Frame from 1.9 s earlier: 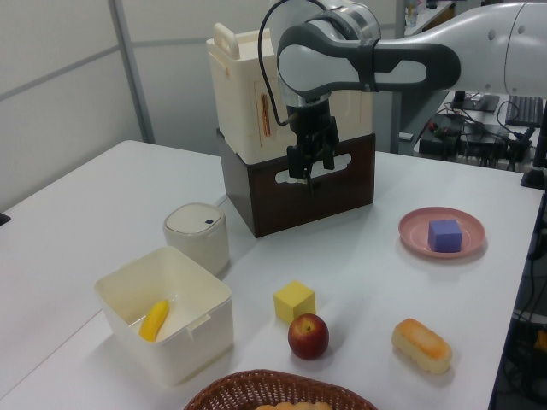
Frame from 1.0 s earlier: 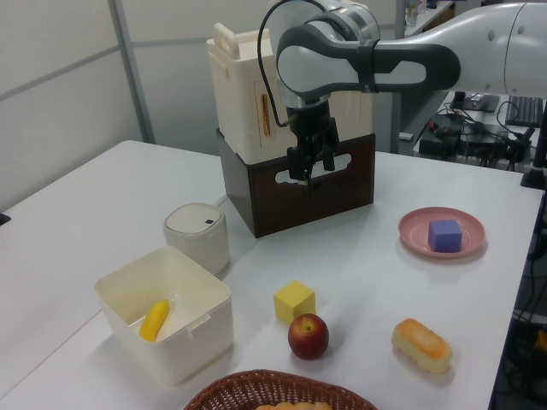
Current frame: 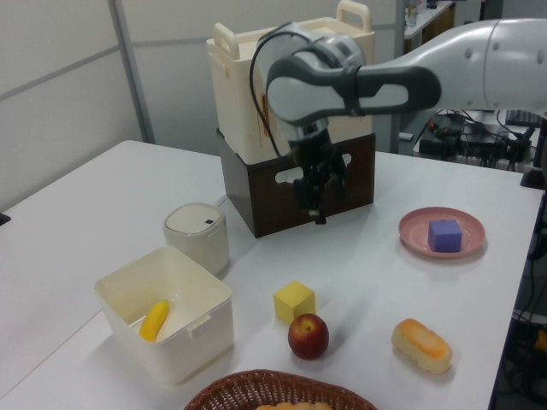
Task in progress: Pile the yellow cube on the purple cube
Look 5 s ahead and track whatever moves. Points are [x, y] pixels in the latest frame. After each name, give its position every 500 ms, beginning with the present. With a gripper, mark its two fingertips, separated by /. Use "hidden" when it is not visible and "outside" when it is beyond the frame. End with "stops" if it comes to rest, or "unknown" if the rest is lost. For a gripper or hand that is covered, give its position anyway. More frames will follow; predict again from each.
yellow cube: [294, 302] [294, 302] [294, 302] [294, 302] [294, 302] [292, 281] [309, 228] [351, 197] [400, 184] [435, 190] [441, 203]
gripper: [342, 201]/[323, 224] [323, 240]/[302, 266] [311, 269]/[286, 295] [307, 281]/[281, 308] [303, 291]/[287, 308] [300, 279]/[286, 293] [315, 210]/[301, 222] [356, 183]/[345, 195] [414, 166]/[408, 177] [445, 174]/[441, 186] [444, 189]/[440, 201]

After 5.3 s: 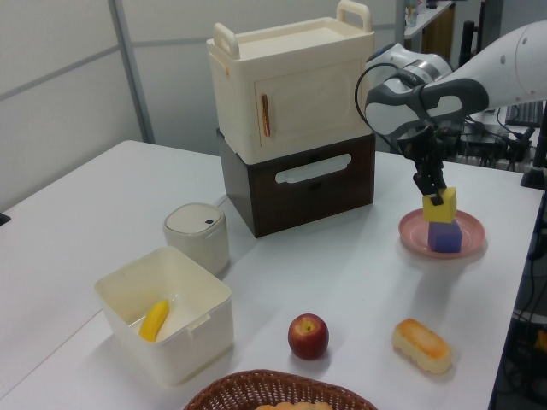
yellow cube: [439, 205] [442, 214] [420, 223] [415, 226] [415, 226] stops
gripper: [443, 191]/[439, 203] [445, 188]/[440, 205] [443, 184]/[437, 206] [422, 170]/[418, 192] [421, 181]/[417, 203] [417, 197]/[413, 219] [418, 201]/[416, 223] [417, 207]/[415, 226] [415, 210]/[414, 223] [414, 199]/[413, 217] [414, 200]/[414, 222]

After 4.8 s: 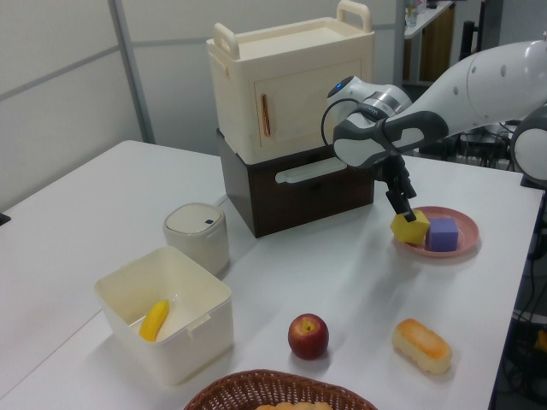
yellow cube: [410, 227] [410, 227] [410, 228] [412, 222] [418, 203] [433, 201] [450, 201] [466, 214] [450, 218] stops
gripper: [414, 198]/[413, 220] [414, 207]/[414, 228] [411, 210]/[412, 231] [411, 215]/[412, 229] [414, 190]/[416, 203] [433, 190]/[436, 200] [451, 190]/[455, 201] [445, 187]/[452, 203] [442, 187]/[449, 203] [410, 158]/[415, 177] [400, 138]/[403, 162]

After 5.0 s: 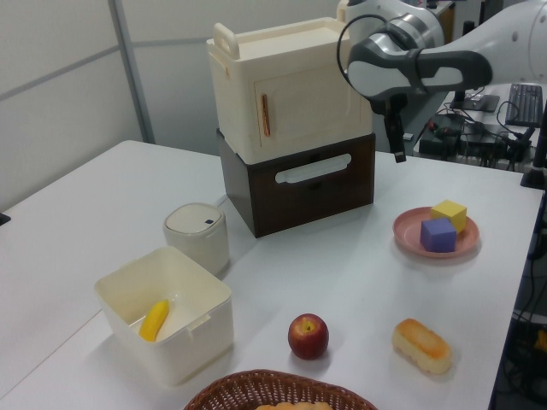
yellow cube: [449, 218] [449, 218] [449, 218] [449, 218] [449, 218] [449, 218] [447, 213] [446, 195] [430, 200] [423, 202] [425, 205]
gripper: [399, 137]/[402, 161] [428, 151]/[437, 172] [465, 166]/[484, 181] [444, 182]/[470, 193] [431, 197]/[459, 206] [436, 206]/[464, 214] [444, 208]/[460, 213] [443, 187]/[460, 192] [426, 192]/[444, 195] [420, 193]/[437, 196] [420, 197]/[438, 202]

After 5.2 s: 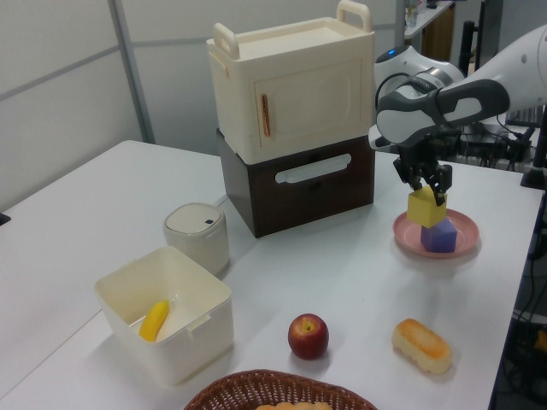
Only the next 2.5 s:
yellow cube: [426, 207] [437, 212] [444, 215] stops
gripper: [423, 198]/[441, 203] [438, 203]/[455, 208] [440, 206]/[458, 211] [432, 195]/[460, 204] [416, 157]/[441, 168] [362, 155]/[372, 175]

